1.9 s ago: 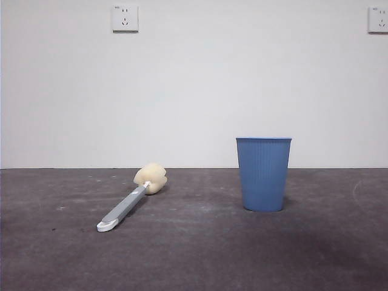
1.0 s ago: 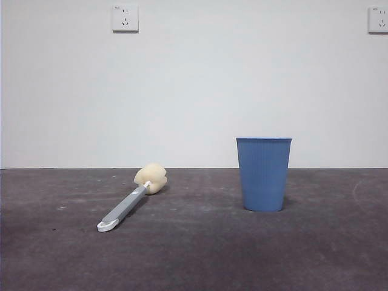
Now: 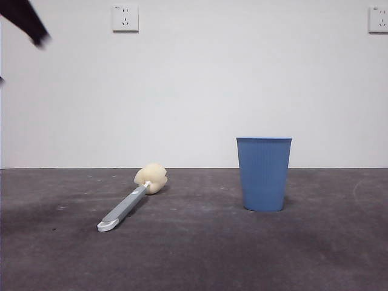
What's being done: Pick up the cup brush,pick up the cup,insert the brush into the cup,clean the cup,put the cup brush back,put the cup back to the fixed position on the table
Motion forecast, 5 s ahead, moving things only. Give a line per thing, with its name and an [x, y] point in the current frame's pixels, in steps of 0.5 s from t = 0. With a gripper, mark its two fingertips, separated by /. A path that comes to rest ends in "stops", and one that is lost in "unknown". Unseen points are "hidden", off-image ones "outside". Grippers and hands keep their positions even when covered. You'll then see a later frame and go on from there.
sponge cup brush with grey handle: [135, 195] [135, 195] [135, 195] [137, 195] [145, 161] [118, 62] [89, 27] [84, 33] [84, 35] [84, 42] [89, 58]
blue ribbed cup: [264, 173] [264, 173] [264, 173] [264, 173] [264, 173] [264, 173] [264, 173] [264, 173] [265, 167] [270, 141] [306, 126]
left gripper: [2, 81]/[44, 45] [86, 161]/[140, 164] [91, 202]/[147, 208] [110, 211]/[133, 219] [114, 174]/[128, 182] [79, 71]/[90, 79] [47, 33]/[55, 40] [39, 38]/[45, 45] [35, 39]/[41, 47] [19, 46]/[24, 54] [3, 56]/[6, 65]
right gripper: outside outside outside outside outside [283, 88]/[343, 118] [258, 147]/[318, 159] [245, 166]/[298, 171] [237, 162]/[281, 163] [247, 148]/[286, 142] [298, 150]/[315, 129]

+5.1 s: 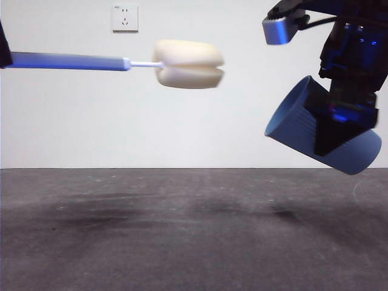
sponge cup brush with grey handle: [92, 62] [132, 96] [173, 124] [155, 119] [155, 117] [147, 110] [70, 62] [86, 79] [137, 154] [137, 185] [136, 197]
blue ribbed cup: [321, 126] [310, 124] [286, 131] [289, 133] [290, 133] [290, 132] [294, 104] [301, 56] hidden [343, 0] [305, 22]
left gripper: [0, 59]/[2, 68] [20, 92]/[20, 101] [92, 119]/[87, 128] [64, 107]/[59, 116] [64, 106]/[59, 115] [74, 100]/[71, 109] [0, 46]/[0, 54] [42, 80]/[48, 88] [107, 166]/[123, 174] [109, 201]/[126, 208] [97, 188]/[142, 188]
right gripper: [318, 154]/[327, 129] [322, 157]/[306, 129] [302, 169]/[285, 135] [306, 172]/[287, 137] [306, 172]/[288, 137] [302, 171]/[288, 136] [291, 135]/[303, 107] [279, 74]/[324, 58] outside outside [252, 28]/[306, 36]

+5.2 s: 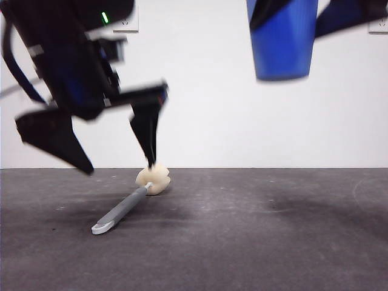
blue ribbed cup: [283, 35] [272, 128] [267, 162] [267, 173] stops
left gripper: [90, 172]/[151, 168] [58, 47]/[115, 33] [37, 10]/[94, 0] [36, 10]/[94, 0] [35, 11]/[93, 0] [28, 15]/[83, 0] [8, 31]/[44, 6] outside outside outside outside
right gripper: [252, 28]/[306, 36] [249, 132]/[291, 136] [245, 166]/[284, 167] [248, 171]/[292, 171] [263, 117]/[320, 134] [310, 30]/[360, 73] [353, 28]/[383, 68] [362, 38]/[387, 76] stops

